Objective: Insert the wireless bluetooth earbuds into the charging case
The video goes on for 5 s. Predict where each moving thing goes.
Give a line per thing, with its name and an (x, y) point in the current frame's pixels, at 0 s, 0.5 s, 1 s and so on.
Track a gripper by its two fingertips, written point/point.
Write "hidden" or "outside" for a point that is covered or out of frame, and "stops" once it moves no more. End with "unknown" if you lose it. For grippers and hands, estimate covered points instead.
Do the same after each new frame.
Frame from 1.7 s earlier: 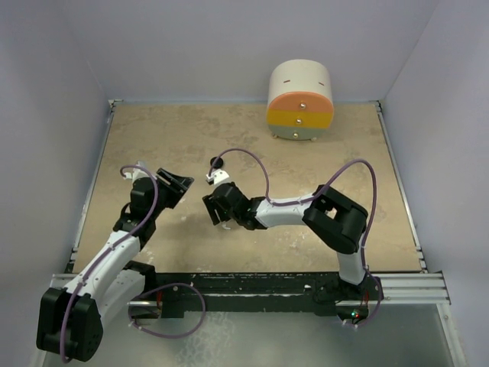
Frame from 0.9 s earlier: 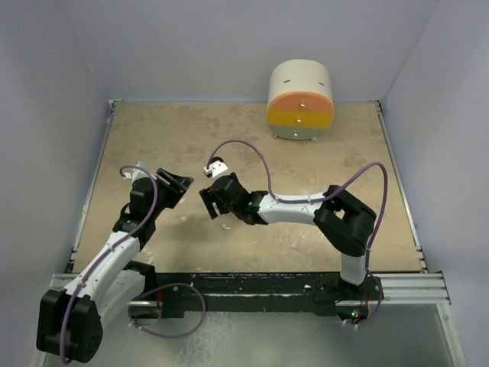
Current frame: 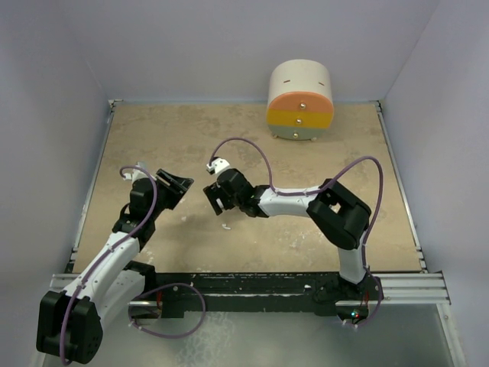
white charging case: (220, 203) (218, 208) (215, 213) (212, 218) (213, 219) hidden hidden hidden hidden hidden hidden
robot's left gripper: (185, 189)/(191, 180) (184, 189)/(191, 180) (184, 189)/(191, 180) (184, 189)/(191, 180) (184, 188)/(191, 180) (184, 190)/(191, 180) (183, 190)/(189, 181) (191, 189)/(196, 181) (203, 190)/(205, 182) (212, 189)/(214, 183) (218, 189)/(220, 184)
robot's right gripper: (213, 204)/(230, 191) (211, 207)/(227, 194) (206, 214)/(222, 201) (202, 222)/(217, 208) (206, 221)/(222, 206) (207, 216)/(218, 200) (210, 209)/(217, 199) (219, 208)/(227, 198) (220, 193)/(230, 184) stops

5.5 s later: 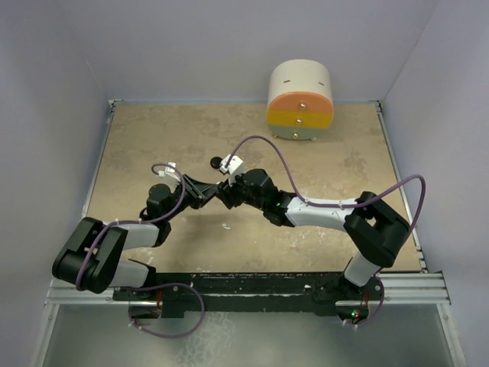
robot's right gripper: (217, 193)/(226, 184) (219, 186)/(238, 170) (230, 171)/(252, 157) (224, 192)/(239, 174) (220, 195)/(234, 177) (222, 191)/(230, 180) (222, 191)/(230, 180) (222, 191)/(230, 180) (223, 191)/(231, 181) (233, 171)/(255, 155) (236, 173)/(259, 160)

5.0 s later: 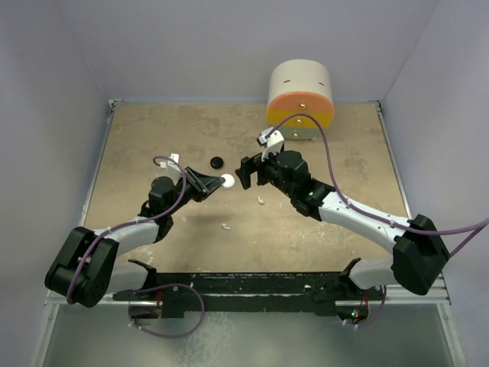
white charging case: (228, 180) (227, 178) (226, 176) (223, 175) (219, 174) (211, 175) (202, 177) (194, 179) stops
robot's left gripper: (222, 181)/(223, 179) (224, 177)/(225, 176) (223, 176)/(224, 175) (224, 175)/(225, 173) (215, 173)/(216, 170) (200, 175)/(200, 172) (190, 176)/(190, 173) (188, 179)/(188, 177) stops
robot's right gripper: (236, 170)/(259, 158) (233, 179)/(254, 166) (231, 180)/(253, 168) (231, 182)/(253, 171) (238, 185)/(259, 175) (222, 216)/(240, 205) (215, 223)/(227, 215) (217, 228)/(228, 221) (218, 228)/(227, 223) (221, 227)/(227, 223) (222, 225)/(226, 223)

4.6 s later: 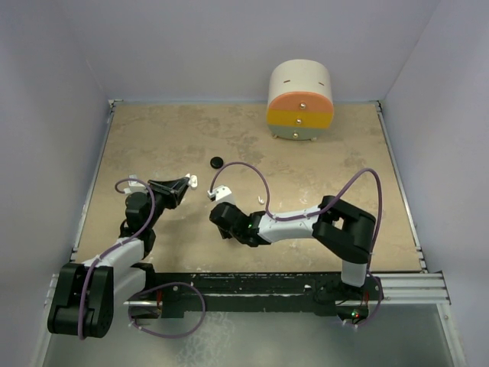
robot's right gripper: (221, 226)/(226, 223) (223, 224)/(227, 222) (240, 208)/(243, 206) (239, 207)/(249, 202) (228, 188)/(237, 182) (235, 197)/(244, 191) (236, 203)/(246, 197) (237, 207)/(246, 200) (240, 209)/(248, 203) stops

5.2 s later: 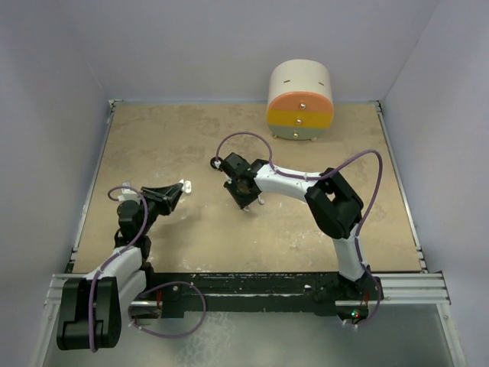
white charging case: (186, 187) (186, 184) (190, 178) (197, 168) (206, 164) (212, 162) stops
white earbud: (245, 209) (245, 209) hidden (241, 148) (244, 148) (246, 147) (243, 150) (243, 151) (245, 150) (241, 153) (239, 154)
robot's left gripper: (181, 187)/(181, 184) (181, 187)/(181, 184) (182, 177)/(181, 174) (196, 170)/(196, 168) (199, 162)/(199, 159) (207, 163)/(207, 161) (208, 159)/(208, 157) (209, 161)/(209, 159) stops
robot's right gripper: (242, 207)/(246, 204) (242, 204)/(244, 202) (232, 169)/(234, 168) (236, 154)/(239, 153) (247, 149)/(250, 148) (242, 149)/(244, 148) (242, 151)/(244, 150) (242, 152)/(244, 151) (243, 151)/(246, 149) (239, 155)/(242, 153) (237, 152)/(240, 150)

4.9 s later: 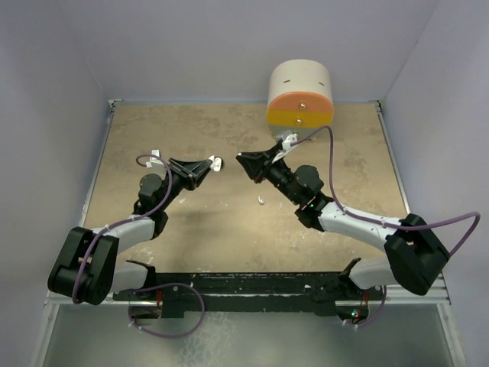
white charging case: (215, 163) (215, 163) (215, 164) (215, 164) (215, 164) (214, 164) (213, 164) (213, 164) (216, 166) (224, 168) (235, 166)
robot's left gripper: (211, 163)/(211, 161) (211, 164)/(211, 161) (211, 164)/(210, 162) (211, 164)/(210, 162) (209, 162)/(209, 160) (208, 165)/(208, 162) (208, 165)/(208, 163) (208, 165)/(208, 162) (210, 167)/(210, 165) (221, 165)/(221, 163) (233, 166)/(233, 164)
robot's right gripper: (238, 154)/(241, 153) (241, 146)/(243, 146) (243, 142)/(246, 142) (244, 142)/(246, 142) (249, 138)/(251, 138) (246, 143)/(248, 144) (246, 142)/(248, 143) (247, 140)/(249, 141) (245, 141)/(247, 141) (248, 155)/(250, 153) (245, 155)/(246, 154)

